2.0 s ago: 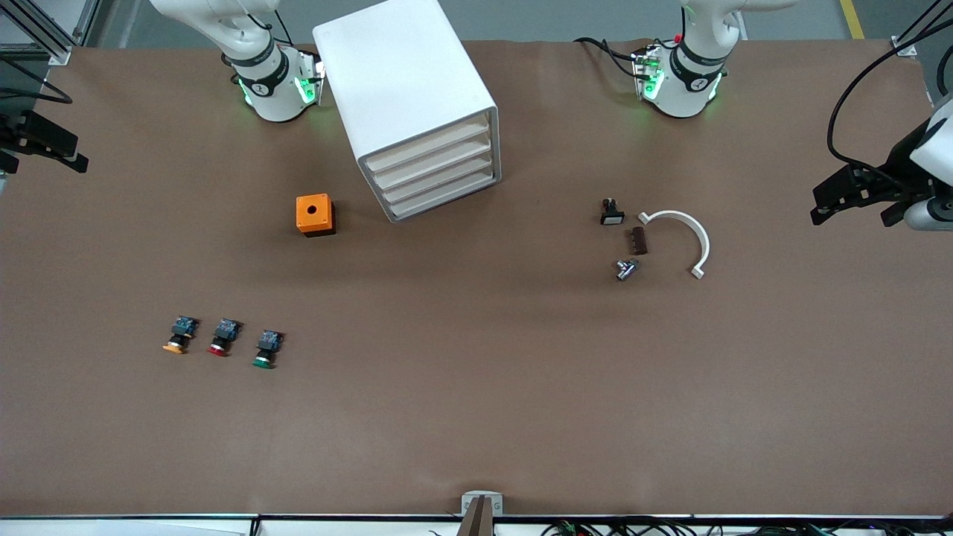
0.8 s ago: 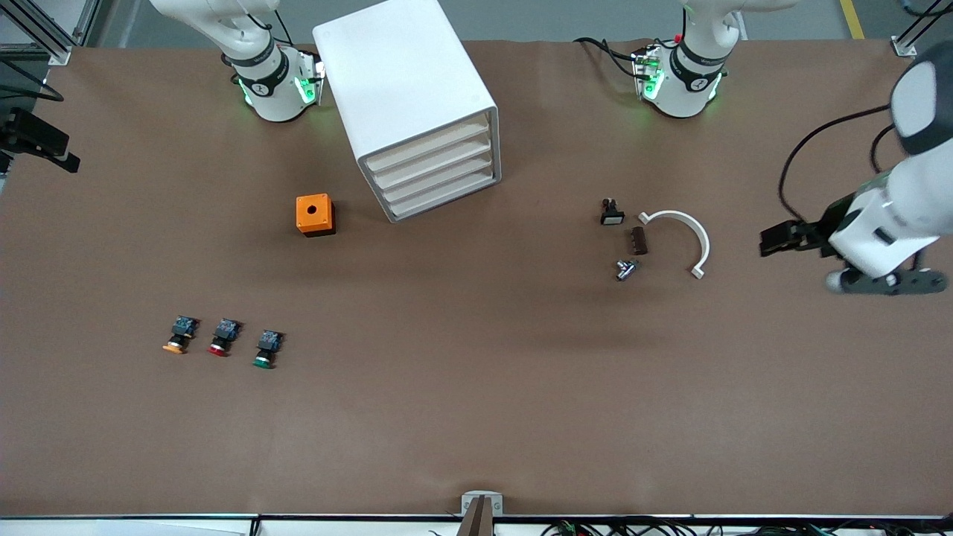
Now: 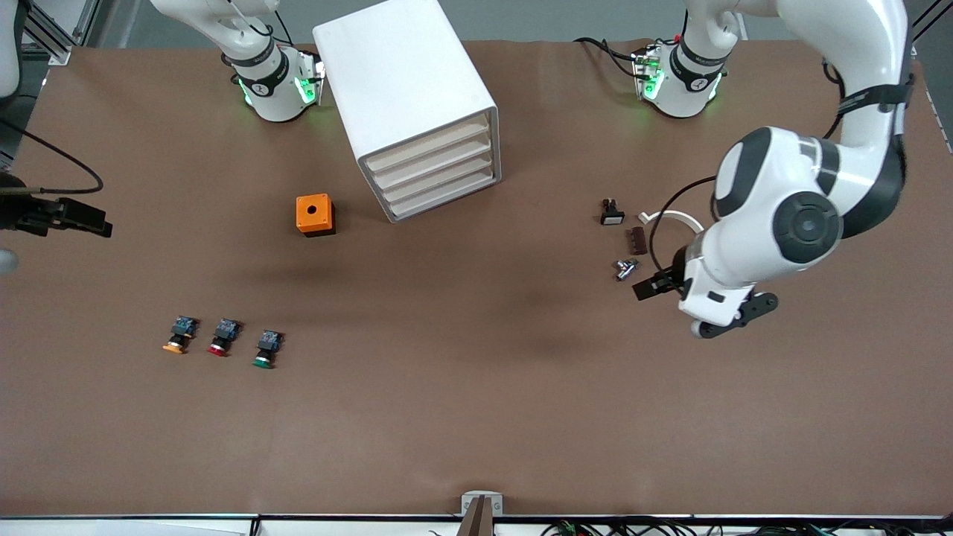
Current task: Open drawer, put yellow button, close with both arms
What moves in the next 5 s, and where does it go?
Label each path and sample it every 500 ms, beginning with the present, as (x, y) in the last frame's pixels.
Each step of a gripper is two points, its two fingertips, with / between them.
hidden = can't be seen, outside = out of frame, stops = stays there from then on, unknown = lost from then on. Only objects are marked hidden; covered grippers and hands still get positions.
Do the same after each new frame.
robot's left gripper: (640, 290)/(683, 270) (586, 277)/(624, 248) (537, 245)/(566, 208) (508, 228)/(520, 184) (486, 206)/(490, 166) (471, 187)/(473, 165) (466, 171)/(468, 152) (463, 153)/(464, 136) (457, 142)/(458, 125) (452, 131)/(452, 117) (452, 126)/(452, 122)
robot's right gripper: (50, 231)/(109, 232) (65, 274)/(118, 277) (100, 299)/(147, 304) (125, 308)/(166, 315) (134, 319)/(174, 327) (149, 322)/(186, 330) (159, 321)/(195, 330) (166, 324)/(200, 332) (179, 327)/(195, 331) (182, 325)/(197, 329) (188, 317)/(203, 322)

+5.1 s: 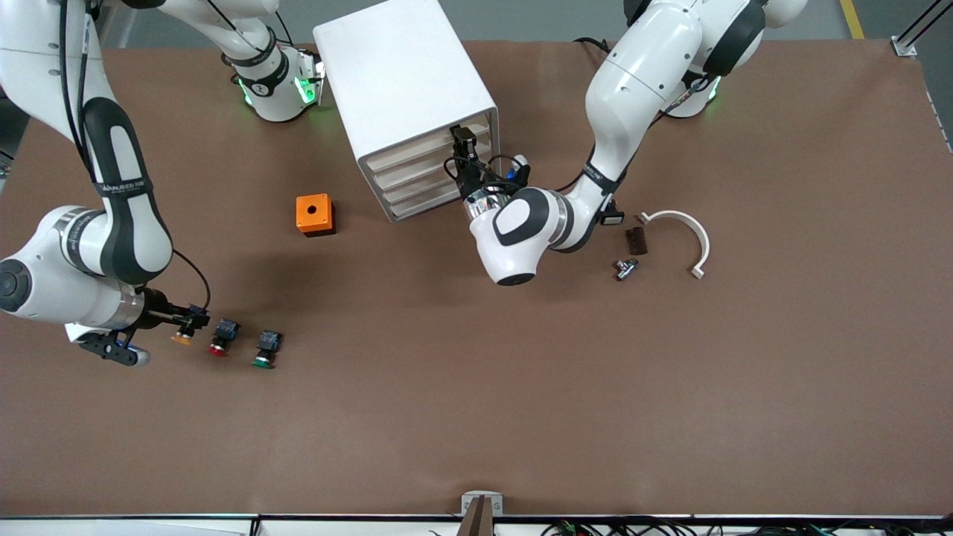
yellow button: (189, 325) (210, 299) (269, 255) (343, 206) (393, 188) (435, 181) (459, 178) stops
white drawer: (407, 94) (414, 113) (427, 141) (437, 159) (443, 171) stops
robot's left gripper: (452, 127)/(452, 123) (459, 145)/(459, 143) (473, 168)/(473, 165) (483, 187)/(483, 183) (490, 200)/(490, 196) (489, 211)/(490, 197) (489, 237)/(501, 205) (499, 266)/(520, 226) (502, 280)/(529, 242) (504, 297)/(534, 264) (506, 298)/(542, 272)
robot's right gripper: (191, 314)/(206, 319) (217, 287)/(232, 295) (266, 243)/(281, 255) (354, 193)/(367, 208) (408, 174)/(418, 191) (443, 169)/(453, 185) (465, 165)/(475, 179) (463, 161)/(482, 186) (418, 167)/(452, 198) (312, 184)/(360, 202) (200, 208)/(256, 213)

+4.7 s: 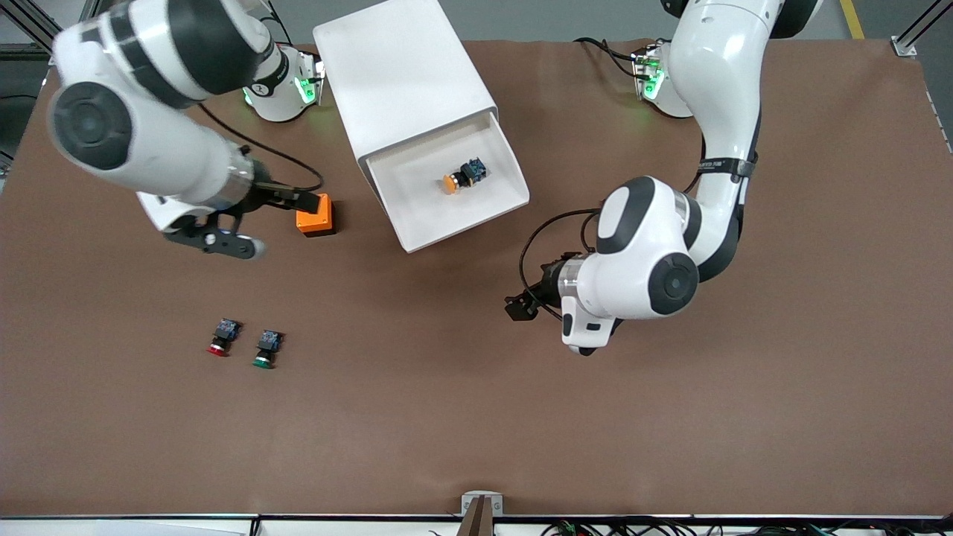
white drawer: (444, 174) (444, 174) (444, 174) (444, 174) (439, 163) (423, 130) (408, 98) stops
robot's left gripper: (509, 301)/(541, 271) (500, 297)/(539, 274) (485, 283)/(526, 264) (463, 264)/(504, 245) (448, 249)/(488, 230) (432, 222)/(472, 205) (423, 201)/(462, 183) (414, 187)/(453, 169) (408, 176)/(445, 156) (407, 173)/(442, 152) (414, 189)/(449, 167)
robot's right gripper: (258, 195)/(310, 206) (153, 220)/(210, 219) (100, 223)/(159, 224) (95, 214)/(154, 217) (78, 219)/(137, 222) (61, 209)/(122, 210) (34, 192)/(98, 195) (31, 172)/(95, 175) (20, 163)/(85, 166) (17, 165)/(82, 167) (19, 160)/(84, 159)

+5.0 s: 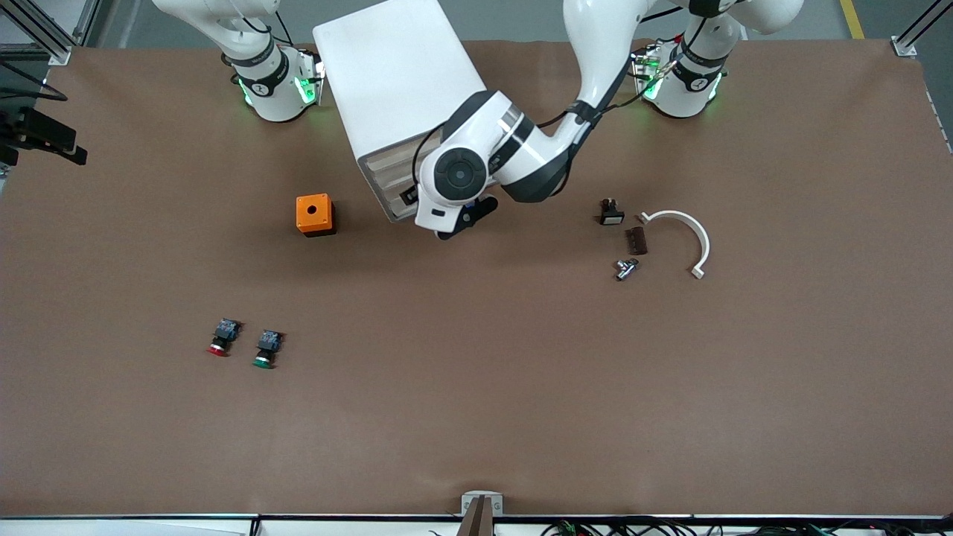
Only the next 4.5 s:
robot's left gripper: (415, 191)/(451, 169) (477, 235)/(519, 209) (626, 181)/(680, 171) (724, 191)/(782, 189) (778, 221)/(834, 221) (776, 217)/(831, 217) (783, 220)/(841, 219) (815, 190)/(879, 190) (812, 189)/(876, 189) (807, 190)/(870, 190)
robot's right gripper: (20, 159)/(84, 159) (32, 156)/(96, 154) stops

